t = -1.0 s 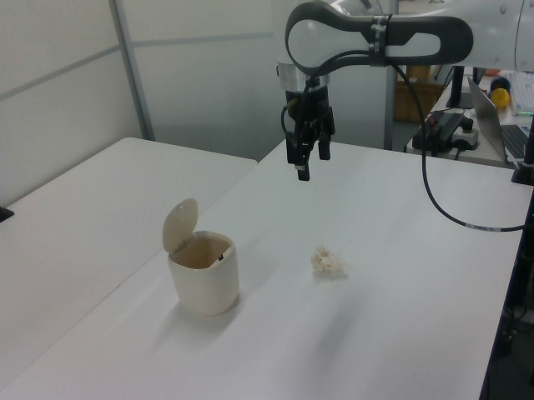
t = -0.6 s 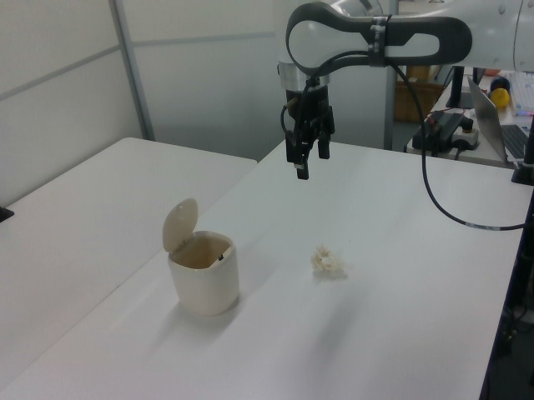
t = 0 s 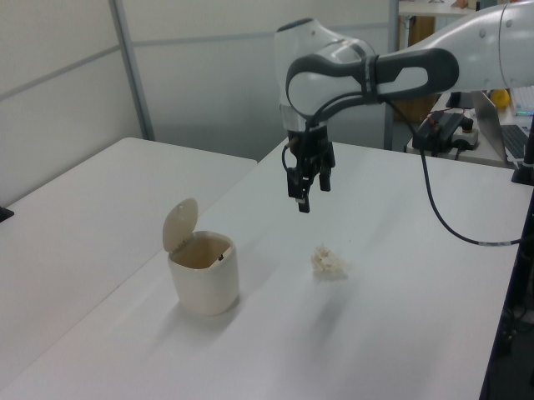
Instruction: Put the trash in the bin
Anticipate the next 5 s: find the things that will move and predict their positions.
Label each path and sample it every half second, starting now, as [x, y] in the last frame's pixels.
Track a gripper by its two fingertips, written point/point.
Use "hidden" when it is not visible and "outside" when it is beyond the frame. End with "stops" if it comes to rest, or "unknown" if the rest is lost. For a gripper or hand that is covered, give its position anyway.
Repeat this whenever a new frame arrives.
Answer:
crumpled white paper: [328, 262] [328, 262] [328, 262] [328, 262] [331, 262] [320, 244] [286, 218] [239, 221] hidden hidden hidden
gripper: [326, 191]/[306, 211] [329, 208]/[310, 228] [335, 227]/[317, 249] [338, 240]/[321, 264] [338, 252]/[325, 272] [327, 251]/[321, 259] [292, 210]/[286, 215] [241, 221]/[232, 225] [229, 232]/[206, 242] [254, 220]/[223, 240] [308, 188]/[283, 212]

